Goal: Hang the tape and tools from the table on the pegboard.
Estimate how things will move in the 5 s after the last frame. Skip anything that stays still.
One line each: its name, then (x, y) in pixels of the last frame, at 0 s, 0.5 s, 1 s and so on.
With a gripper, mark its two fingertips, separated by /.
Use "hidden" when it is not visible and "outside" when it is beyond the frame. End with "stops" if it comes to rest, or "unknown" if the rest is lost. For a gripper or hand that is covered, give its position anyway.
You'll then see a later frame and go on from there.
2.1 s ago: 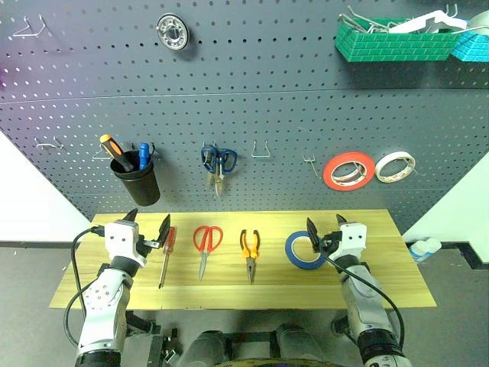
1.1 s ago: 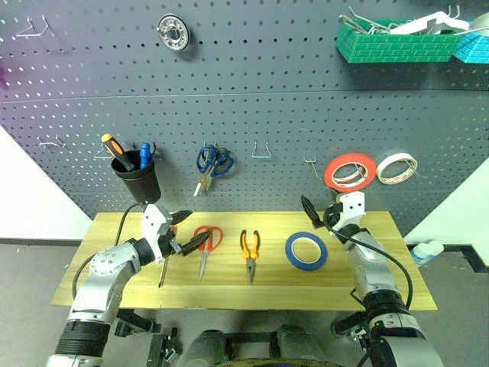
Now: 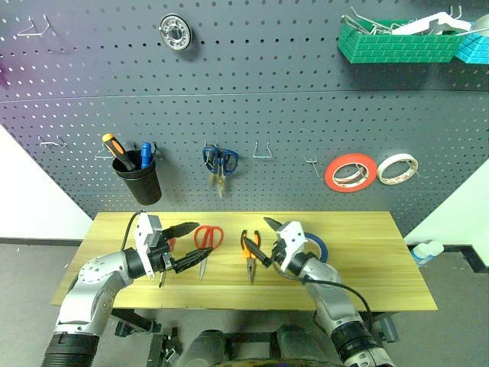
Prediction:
left gripper: (199, 224)/(213, 248) (196, 222)/(210, 247) (196, 224)/(210, 248) (196, 224)/(210, 247) (197, 223)/(211, 246) (196, 220)/(210, 241) (193, 220)/(207, 242) (187, 230)/(200, 256) (182, 236)/(196, 261) stops
right gripper: (243, 237)/(264, 218) (234, 265)/(254, 241) (249, 277)/(264, 248) (268, 287)/(277, 254) (286, 289)/(292, 254) (300, 256)/(312, 229) (310, 246)/(324, 225) (310, 253)/(323, 231) (305, 258)/(318, 234) (294, 261)/(304, 234) (287, 263)/(295, 234)

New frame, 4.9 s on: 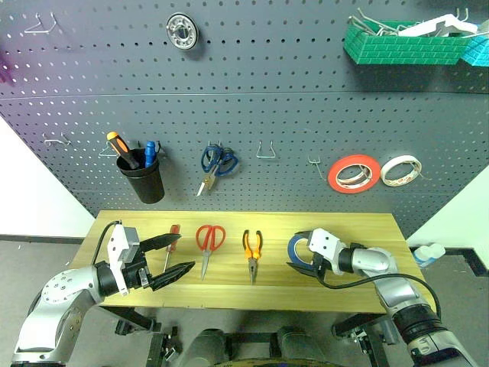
blue tape roll: (309, 252) (309, 252) (309, 252) (309, 249) (308, 244) (307, 240) (308, 240) (308, 238) (309, 238) (302, 225) (312, 214)
orange-handled pliers: (252, 253) (252, 253) (252, 253) (252, 251) (251, 246) stops
red-handled scissors: (209, 245) (209, 245) (209, 245) (208, 242) (207, 237) (204, 235) (205, 234) (205, 234) (206, 234) stops
left gripper: (181, 236)/(196, 262) (182, 234)/(196, 260) (183, 232)/(196, 259) (182, 234)/(196, 260) (182, 229)/(197, 256) (184, 224)/(199, 252) (182, 228)/(197, 257) (179, 231)/(194, 261) (176, 232)/(191, 261) (176, 225)/(191, 253) (176, 222)/(189, 251)
right gripper: (287, 263)/(295, 234) (288, 263)/(296, 234) (302, 275)/(306, 244) (301, 275)/(306, 244) (300, 273)/(307, 245) (300, 265)/(307, 241) (298, 266)/(307, 241) (303, 259)/(307, 246) (305, 256)/(308, 248) (293, 242)/(298, 234) (303, 229)/(309, 220)

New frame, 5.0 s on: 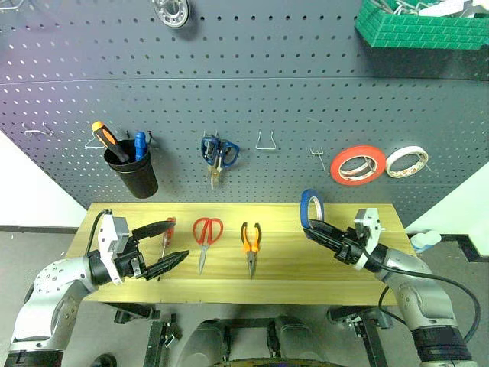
blue tape roll: (312, 214) (316, 202) (320, 190) (319, 177) (314, 171) (314, 177) (314, 177) stops
left gripper: (176, 222)/(189, 251) (178, 219)/(193, 247) (181, 215)/(196, 243) (183, 213)/(199, 240) (184, 216)/(199, 243) (184, 216)/(199, 243) (180, 219)/(196, 246) (172, 226)/(189, 253) (167, 230)/(186, 258) stops
right gripper: (303, 229)/(309, 220) (307, 216)/(313, 208) (310, 203)/(317, 196) (307, 190)/(316, 183) (298, 182)/(307, 176) (286, 199)/(303, 180) (272, 213)/(293, 194) (252, 226)/(273, 211) (244, 238)/(261, 217) (239, 248)/(251, 224) (247, 247)/(259, 228)

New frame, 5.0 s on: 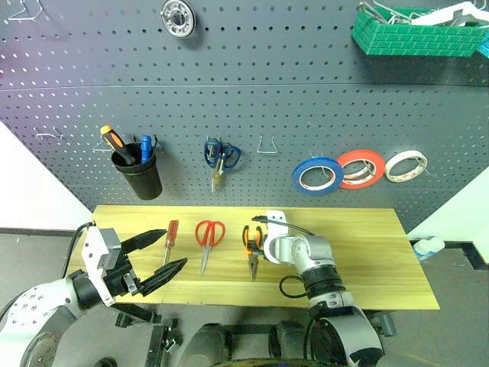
orange-handled pliers: (253, 248) (253, 248) (252, 248) (252, 248) (254, 247) (253, 245) (253, 242) (264, 234) (271, 211) (273, 187) (267, 144)
left gripper: (167, 231)/(187, 258) (167, 234)/(187, 262) (166, 235)/(187, 263) (165, 239)/(185, 267) (160, 243)/(180, 272) (157, 245)/(176, 274) (158, 242)/(176, 271) (161, 233)/(181, 262) (170, 219)/(189, 247) (174, 211)/(193, 237) (171, 208)/(190, 233)
right gripper: (247, 247)/(259, 228) (246, 248)/(259, 229) (242, 247)/(258, 230) (241, 247)/(256, 234) (248, 248)/(259, 241) (248, 248)/(258, 242) (247, 245)/(257, 239) (257, 241)/(269, 235) (264, 220)/(278, 211) (266, 200)/(281, 188) (257, 158)/(276, 147)

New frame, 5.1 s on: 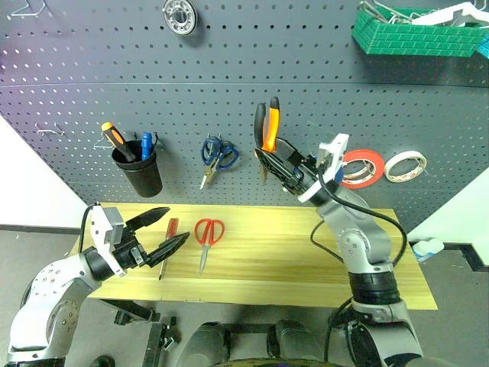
orange-handled pliers: (266, 134) (268, 119) (275, 106) (269, 118) (263, 135) (268, 137) (268, 137) (267, 138) (263, 143) stops
left gripper: (170, 208)/(189, 232) (169, 213)/(189, 238) (168, 220)/(187, 245) (167, 223)/(186, 248) (166, 226)/(186, 251) (162, 226)/(183, 252) (146, 218)/(171, 245) (140, 217)/(167, 245) (137, 213)/(165, 244) (139, 211)/(166, 242) (143, 212)/(168, 242)
right gripper: (255, 148)/(275, 138) (256, 129)/(277, 122) (261, 111)/(283, 109) (257, 122)/(279, 119) (253, 140)/(273, 135) (258, 141)/(278, 137) (258, 142)/(279, 137) (257, 143)/(281, 137) (254, 149)/(287, 141) (265, 152)/(296, 142) (280, 160)/(310, 147)

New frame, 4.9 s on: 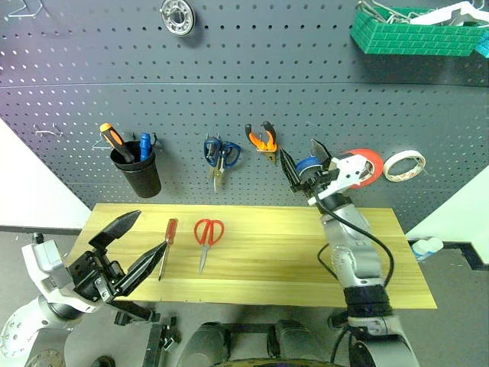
blue tape roll: (318, 175) (318, 175) (318, 176) (318, 177) (317, 177) (316, 177) (318, 177) (320, 171) (320, 164) stops
orange-handled pliers: (264, 141) (264, 142) (264, 142) (264, 144) (264, 144) (264, 144) (265, 144) (264, 136) (262, 129) stops
red-handled scissors: (207, 239) (207, 239) (207, 240) (208, 241) (208, 241) (208, 241) (209, 241) (206, 236) (203, 232) stops
left gripper: (141, 211)/(167, 242) (149, 216)/(173, 245) (159, 225)/(181, 248) (167, 235)/(191, 246) (166, 244)/(196, 256) (180, 244)/(212, 250) (179, 244)/(209, 247) (183, 245)/(211, 248) (183, 246)/(210, 248) (190, 244)/(207, 246) (196, 240)/(201, 241)
right gripper: (280, 149)/(312, 138) (284, 204)/(306, 181) (303, 250)/(317, 219) (313, 267)/(321, 229) (311, 268)/(318, 229) (301, 283)/(309, 240) (300, 288)/(307, 245) (309, 302)/(318, 255) (315, 308)/(324, 259) (318, 307)/(328, 259) (319, 304)/(329, 254)

